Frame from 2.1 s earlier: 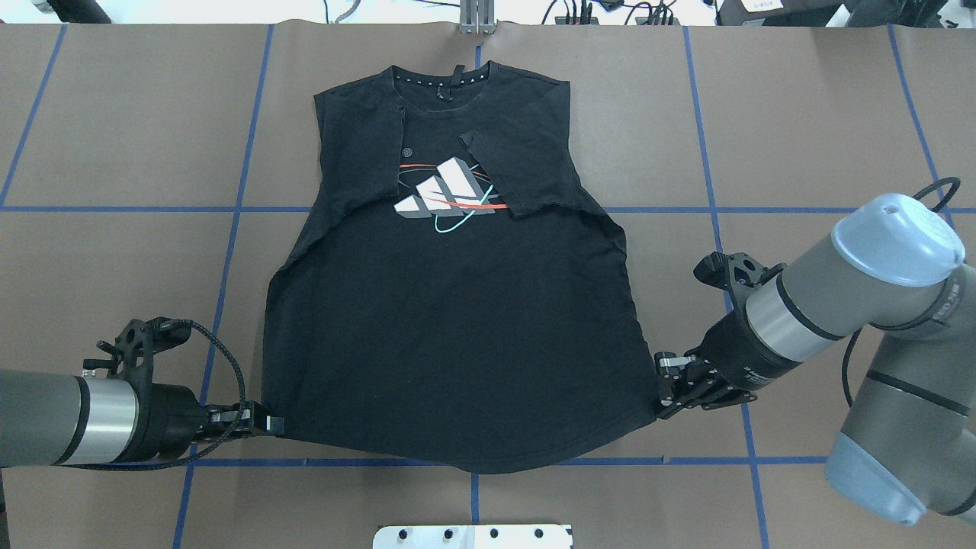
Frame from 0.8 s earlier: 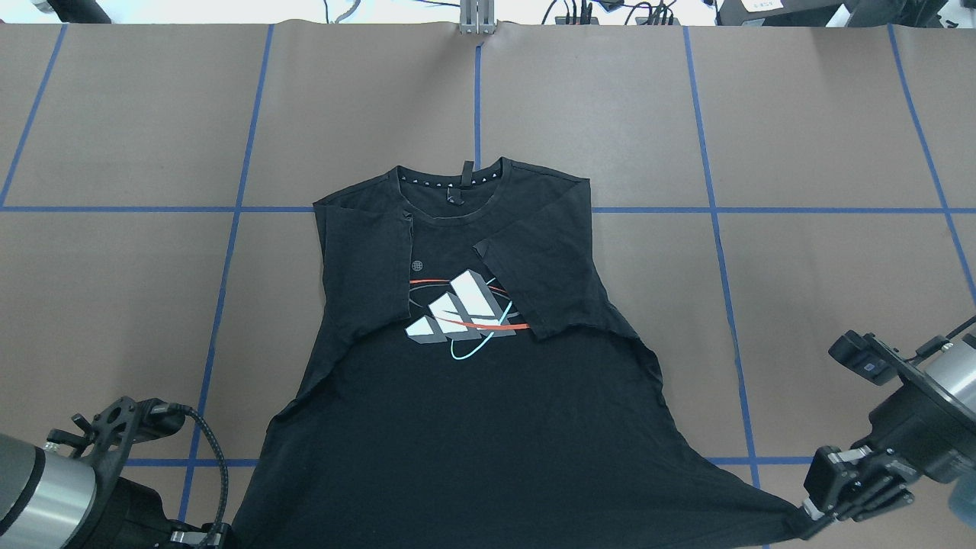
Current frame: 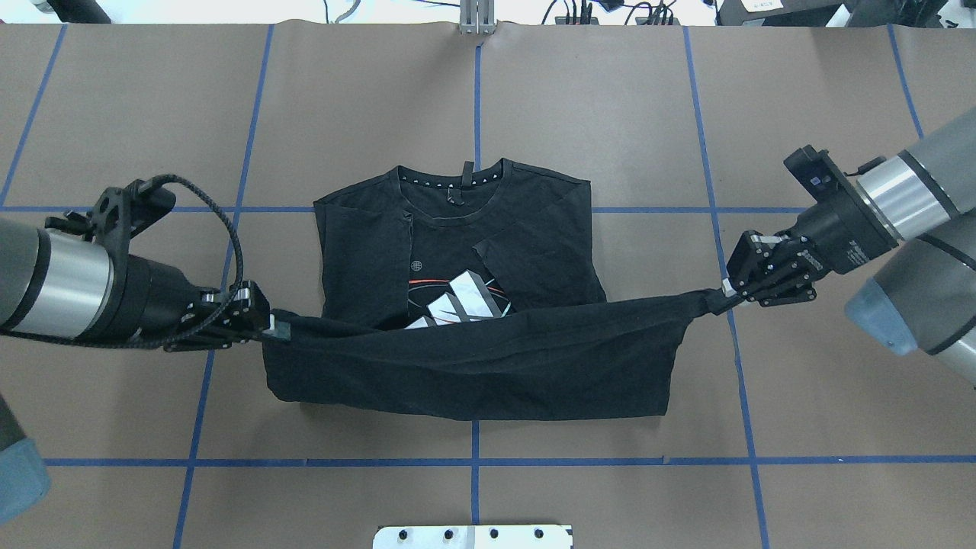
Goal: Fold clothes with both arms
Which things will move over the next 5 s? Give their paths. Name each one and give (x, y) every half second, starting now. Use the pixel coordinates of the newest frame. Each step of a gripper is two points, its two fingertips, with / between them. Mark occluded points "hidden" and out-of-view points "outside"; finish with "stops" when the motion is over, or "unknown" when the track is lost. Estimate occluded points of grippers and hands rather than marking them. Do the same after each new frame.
black T-shirt: (471, 310) (460, 279) (462, 268) (458, 264) (453, 259) stops
robot's left gripper: (285, 337)/(288, 335) (273, 222)/(276, 220) (303, 189)/(306, 187) (291, 195)/(293, 193) (283, 196)/(285, 195) (291, 192)/(294, 190) (284, 184)/(303, 176) (260, 178)/(307, 157) (258, 170)/(308, 149) (263, 160)/(315, 138) (266, 159)/(319, 136)
robot's right gripper: (706, 307)/(707, 308) (665, 223)/(665, 224) (649, 187)/(650, 187) (651, 177)/(652, 178) (656, 177)/(657, 178) (647, 171)/(648, 172) (640, 167)/(642, 169) (624, 145)/(654, 173) (593, 188)/(632, 222) (563, 270)/(605, 300) (562, 302)/(608, 331)

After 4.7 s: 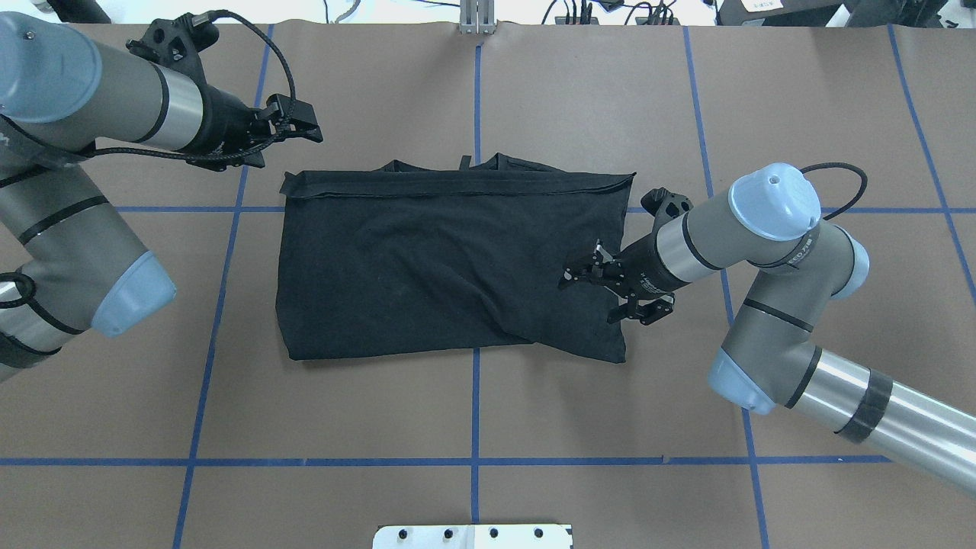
black T-shirt: (451, 259) (451, 259) (451, 259) (451, 259) (451, 259) (460, 272) (472, 316) (480, 371) (487, 391) (491, 404) (491, 404)
robot's left gripper: (265, 159)/(318, 136) (267, 159)/(320, 136) (268, 160)/(322, 136) (268, 160)/(321, 136) (267, 160)/(321, 137) (267, 160)/(321, 137) (267, 162)/(321, 138) (267, 166)/(320, 144) (271, 178)/(324, 156) (268, 207)/(321, 186) (281, 293)/(333, 271)
robot's right gripper: (562, 286)/(607, 317) (569, 310)/(614, 337) (578, 309)/(624, 336) (578, 316)/(624, 342) (587, 326)/(611, 340) (601, 346)/(603, 347) (600, 419)/(602, 420) outside outside (565, 439)/(620, 463) (588, 352)/(640, 383)

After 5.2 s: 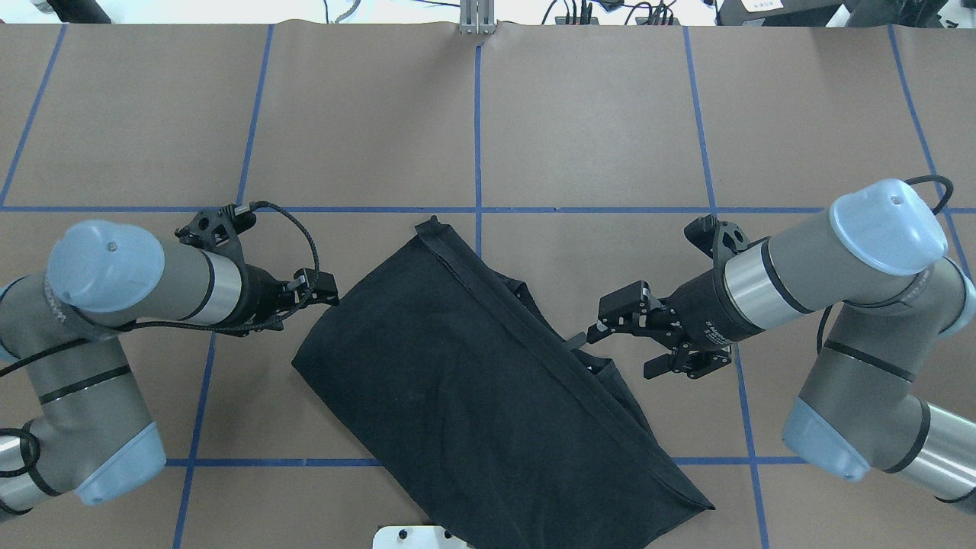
black T-shirt: (491, 404) (491, 404) (491, 404) (491, 404) (491, 404) (491, 404) (492, 398) (494, 384) (496, 370) (480, 333) (460, 296)
robot's left gripper: (284, 316)/(335, 294) (279, 357)/(327, 335) (292, 376)/(340, 354) (293, 379)/(341, 357) (297, 377)/(342, 357) (302, 376)/(340, 359) (320, 370)/(333, 364) (325, 352)/(327, 351) (334, 289)/(336, 288) (362, 207)/(364, 206) (381, 139)/(383, 138)
robot's right gripper: (590, 340)/(642, 372) (591, 331)/(642, 363) (593, 325)/(644, 358) (595, 323)/(645, 356) (597, 321)/(648, 354) (599, 319)/(649, 352) (599, 318)/(650, 352) (602, 315)/(653, 349) (605, 309)/(655, 343) (612, 303)/(661, 338) (614, 299)/(662, 335)

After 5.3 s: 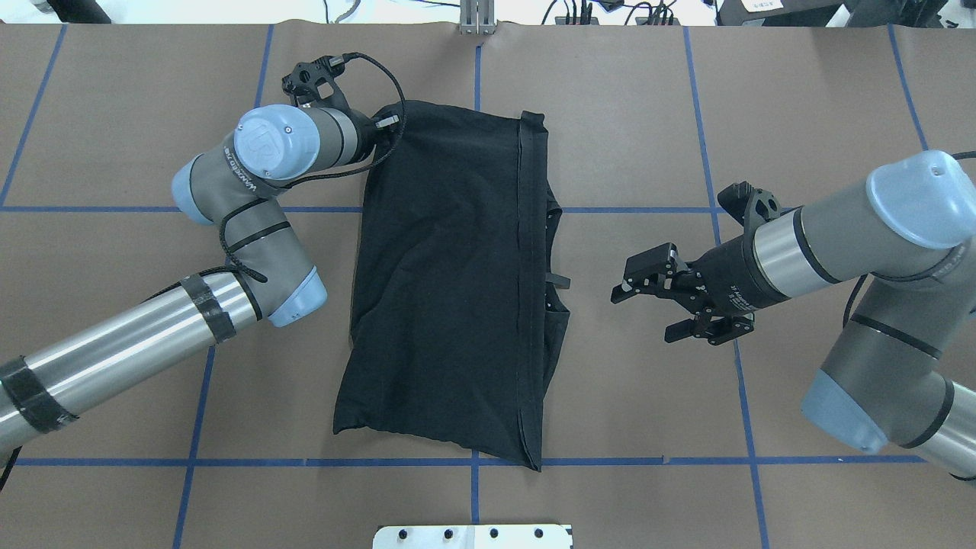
black T-shirt: (453, 281) (443, 264) (436, 253) (436, 253) (436, 253) (436, 253) (436, 253) (436, 253) (447, 254) (461, 255) (471, 256)
robot's left gripper: (384, 125)/(385, 124) (367, 114)/(369, 114) (348, 97)/(370, 86) (297, 61)/(341, 36) (262, 82)/(307, 60) (246, 109)/(291, 88) (243, 116)/(287, 95) (245, 120)/(289, 99) (246, 121)/(290, 101) stops
robot's right gripper: (616, 294)/(664, 330) (617, 289)/(665, 324) (617, 279)/(665, 316) (600, 259)/(650, 288) (540, 274)/(599, 281) (497, 326)/(555, 314) (487, 350)/(542, 335) (502, 359)/(550, 345) (542, 347)/(550, 345) (578, 333)/(580, 332) (589, 321)/(596, 318)

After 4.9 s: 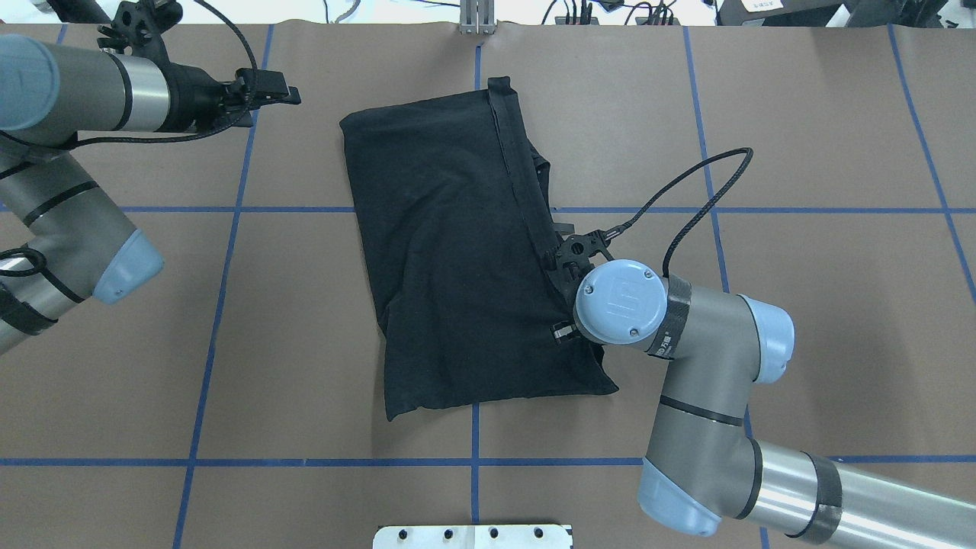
robot's right gripper: (590, 324)/(594, 322) (581, 314)/(612, 301) (566, 316)/(618, 294) (561, 311)/(613, 289) (592, 280)/(643, 258) (614, 249)/(665, 227) (567, 239)/(619, 216) (537, 262)/(586, 235) (540, 275)/(588, 247) (548, 279)/(595, 251) (552, 277)/(598, 250)

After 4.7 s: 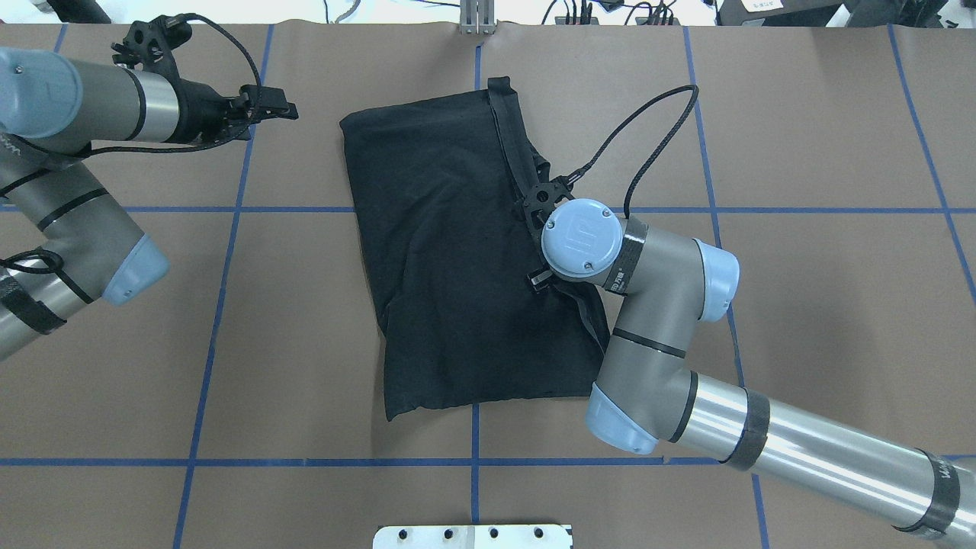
robot's right gripper: (549, 279)/(596, 251) (555, 274)/(602, 247) (563, 265)/(611, 238) (552, 275)/(598, 247) (546, 284)/(593, 256) (550, 288)/(596, 259) (556, 285)/(602, 257) (561, 276)/(607, 248) (571, 264)/(618, 237) (592, 258)/(639, 232) (603, 249)/(650, 223)

